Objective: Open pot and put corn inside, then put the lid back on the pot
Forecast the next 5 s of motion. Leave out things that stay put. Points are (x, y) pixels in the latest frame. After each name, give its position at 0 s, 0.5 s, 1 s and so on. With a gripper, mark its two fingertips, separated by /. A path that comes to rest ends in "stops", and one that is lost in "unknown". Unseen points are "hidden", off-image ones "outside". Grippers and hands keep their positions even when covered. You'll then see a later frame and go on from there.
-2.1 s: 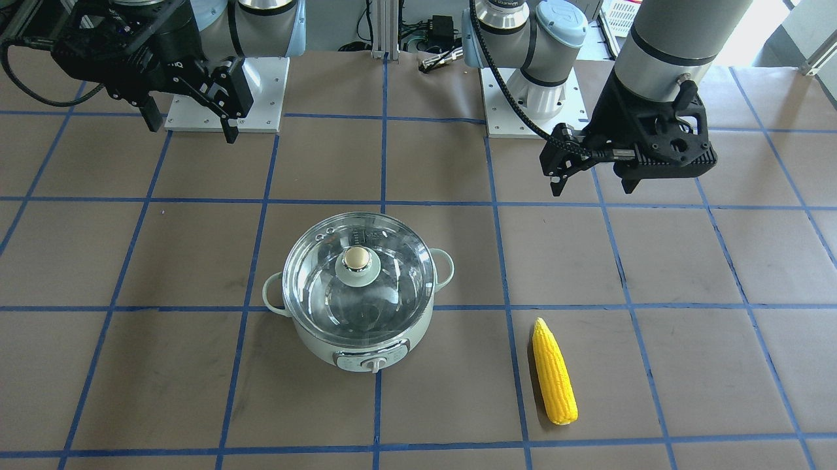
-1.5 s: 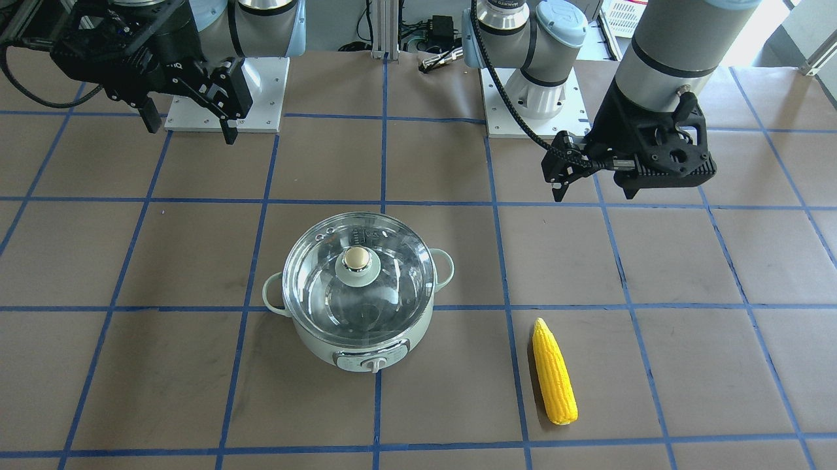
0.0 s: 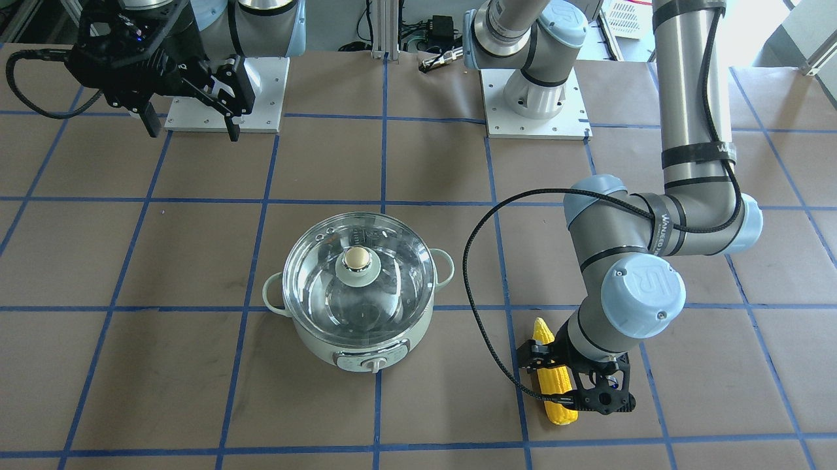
glass pot lid with knob: (358, 274) (358, 274) (358, 274) (358, 274) (358, 274) (358, 274) (352, 274) (331, 263) (246, 204) (181, 157) (179, 154)
yellow corn cob: (555, 372) (553, 372) (552, 372) (553, 372) (560, 365) (568, 358) (553, 335) (524, 311) (445, 290) (383, 276) (376, 284)
robot's left gripper: (584, 368)/(531, 368) (578, 384)/(527, 381) (580, 387)/(529, 385) (578, 391)/(530, 389) (561, 397)/(537, 395) (577, 389)/(551, 387) (583, 356)/(560, 356) (535, 333)/(512, 334) (441, 299)/(418, 301) (386, 282)/(364, 282) (376, 285)/(353, 284)
robot's right gripper: (232, 141)/(157, 135) (238, 134)/(166, 129) (252, 157)/(181, 150) (350, 239)/(288, 230) (380, 275)/(323, 265) (382, 271)/(332, 264) (371, 269)/(341, 265) (348, 256)/(316, 251) (227, 168)/(190, 162) (192, 135)/(153, 130) (187, 130)/(148, 127)

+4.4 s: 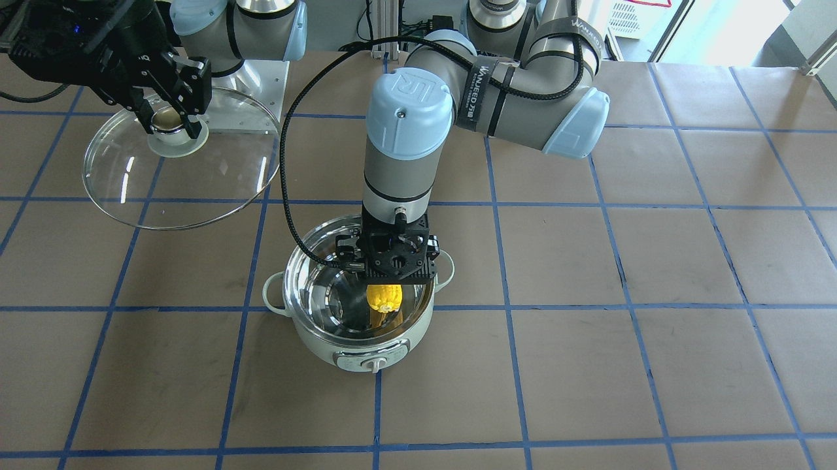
glass pot lid with knob: (182, 158) (180, 155) (178, 152) (185, 157) (211, 177) (247, 202) (298, 237) (350, 272) (355, 274) stops
yellow corn cob: (385, 274) (378, 282) (371, 290) (366, 295) stops
robot's left gripper: (394, 284)/(372, 284) (376, 284)/(354, 283) (390, 283)/(343, 281) (420, 277)/(364, 272) (504, 281)/(442, 282) (559, 236)/(494, 240) (583, 219)/(516, 221) (605, 221)/(538, 222) stops
robot's right gripper: (193, 137)/(155, 132) (187, 131)/(148, 127) (187, 129)/(148, 126) (189, 129)/(150, 126) (195, 134)/(156, 131) (283, 202)/(247, 200) (361, 257)/(329, 255) (365, 264)/(334, 262) stops

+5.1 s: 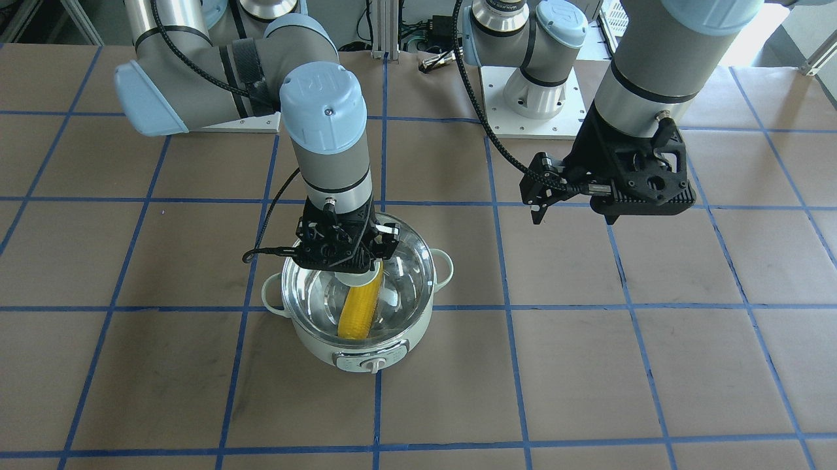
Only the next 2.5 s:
robot's right gripper: (369, 270)/(339, 267) (368, 272)/(338, 269) (367, 273)/(338, 270) (367, 274)/(337, 270) (363, 253)/(303, 245) (229, 145)/(158, 133)

